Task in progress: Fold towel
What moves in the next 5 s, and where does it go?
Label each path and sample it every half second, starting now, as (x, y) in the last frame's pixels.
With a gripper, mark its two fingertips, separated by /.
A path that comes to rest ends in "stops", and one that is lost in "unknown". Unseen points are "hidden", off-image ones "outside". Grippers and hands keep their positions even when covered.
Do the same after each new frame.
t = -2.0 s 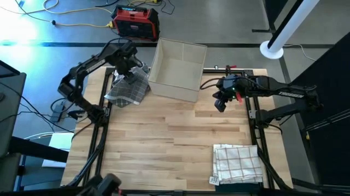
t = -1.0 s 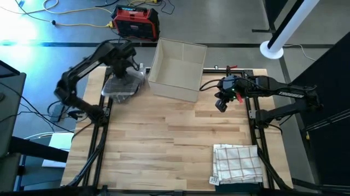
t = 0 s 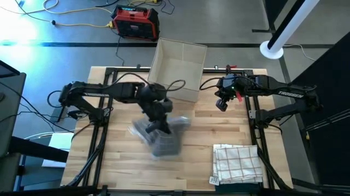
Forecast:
gray checked towel: (162, 135) (173, 137) (172, 136) stops
left gripper: (166, 131)/(168, 130) (160, 112)/(162, 110) (157, 110)/(159, 108) (153, 112)/(158, 107) (167, 131)/(174, 122) (164, 117)/(171, 111) (163, 108)/(170, 104) (172, 122)/(179, 115) (176, 133)/(181, 125) (176, 138)/(181, 131) (176, 137)/(178, 133)
right gripper: (214, 95)/(217, 92) (214, 95)/(217, 92) (215, 95)/(217, 92) (215, 93)/(217, 90) (212, 96)/(215, 93) (206, 103)/(209, 100) (201, 109)/(204, 106) (199, 109)/(202, 106) (201, 108)/(204, 105) (204, 108)/(206, 104) (204, 108)/(207, 105)

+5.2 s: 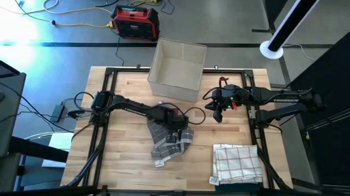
gray checked towel: (169, 133) (169, 133) (170, 131) (171, 128) (171, 128) (170, 126) (169, 124) (168, 122) (177, 121) (183, 116) (165, 110)
left gripper: (175, 136)/(177, 133) (174, 136)/(176, 133) (172, 136)/(174, 133) (170, 134)/(172, 131) (170, 133)/(172, 130) (171, 133)/(173, 130) (172, 129)/(174, 126) (173, 127)/(176, 124) (174, 104)/(176, 102) (165, 68)/(166, 67) (150, 64)/(151, 62)
right gripper: (204, 108)/(207, 105) (204, 108)/(207, 105) (204, 108)/(207, 105) (205, 108)/(207, 105) (205, 108)/(207, 105) (205, 108)/(207, 104) (205, 107)/(207, 104) (205, 107)/(207, 104) (203, 105)/(206, 102) (201, 101)/(203, 99) (199, 98)/(201, 95)

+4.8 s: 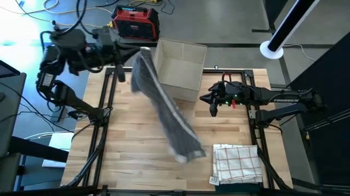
gray checked towel: (166, 105) (164, 117) (163, 124) (164, 122) (164, 123) (165, 124) (173, 127) (178, 128) stops
left gripper: (139, 50)/(140, 48) (167, 85)/(168, 83) (180, 110)/(183, 106) (162, 114)/(166, 107) (147, 116)/(151, 109) (142, 123)/(145, 116) (145, 128)/(148, 120) (151, 123)/(154, 118) (153, 120)/(155, 117) stops
right gripper: (199, 99)/(202, 96) (198, 97)/(201, 94) (198, 99)/(202, 92) (192, 117)/(196, 106) (183, 133)/(184, 125) (186, 134)/(186, 129) (198, 133)/(198, 130) (203, 131)/(203, 128) (202, 129)/(202, 126) (202, 125)/(201, 122) (201, 121)/(201, 118)

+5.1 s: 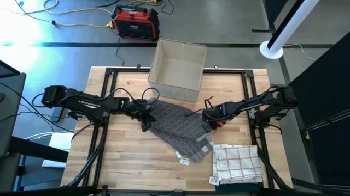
gray checked towel: (178, 128) (177, 126) (177, 127) (179, 133) (181, 138) stops
left gripper: (154, 121)/(155, 119) (158, 109)/(160, 106) (153, 96)/(157, 92) (149, 90)/(155, 85) (167, 116)/(174, 111) (165, 125)/(171, 120) (165, 123)/(170, 120) (168, 125)/(174, 122) (172, 131)/(178, 127) (170, 125)/(175, 122) (170, 130)/(177, 125)
right gripper: (201, 120)/(201, 117) (189, 109)/(190, 107) (187, 111)/(187, 108) (199, 133)/(200, 131) (197, 135)/(199, 133) (197, 132)/(199, 130) (197, 130)/(199, 127) (199, 135)/(201, 133) stops

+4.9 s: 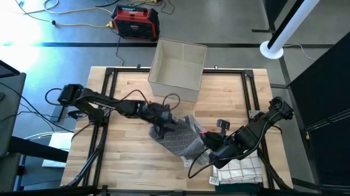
gray checked towel: (180, 138) (180, 138) (180, 138) (181, 133) (179, 118) (165, 126) (162, 132) (158, 138) (155, 143) stops
left gripper: (171, 131)/(177, 125) (170, 129)/(176, 124) (169, 127)/(174, 124) (169, 121)/(171, 118) (163, 96)/(165, 94) (141, 124)/(143, 121) (138, 135)/(140, 133) (135, 147)/(137, 144) (132, 152)/(135, 148) (132, 141)/(137, 135) (131, 138)/(137, 133)
right gripper: (200, 135)/(201, 133) (200, 135)/(202, 133) (200, 136)/(202, 133) (200, 132)/(202, 129) (198, 119)/(199, 116) (187, 128)/(189, 125) (183, 131)/(185, 129) (179, 135)/(181, 133) (175, 137)/(177, 135) (175, 135)/(176, 132) (174, 134)/(176, 132)

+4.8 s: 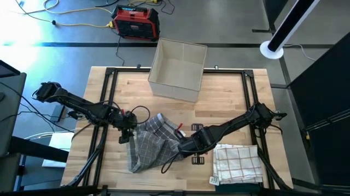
gray checked towel: (155, 143) (155, 143) (155, 143) (159, 136) (166, 119) (168, 111) (176, 124) stops
left gripper: (131, 138)/(136, 133) (132, 138)/(137, 133) (134, 135)/(137, 133) (134, 121)/(136, 119) (128, 96)/(130, 94) (123, 92)/(124, 90) (141, 124)/(142, 122) (142, 130)/(144, 127) (143, 130)/(145, 127) (143, 126)/(145, 124) (144, 119)/(146, 117)
right gripper: (174, 134)/(176, 132) (174, 134)/(176, 132) (175, 133)/(176, 131) (187, 124)/(189, 122) (209, 110)/(211, 108) (216, 113)/(218, 110) (212, 139)/(214, 137) (209, 143)/(211, 141) (209, 143)/(211, 141) (209, 143)/(211, 140) (209, 143)/(213, 138)

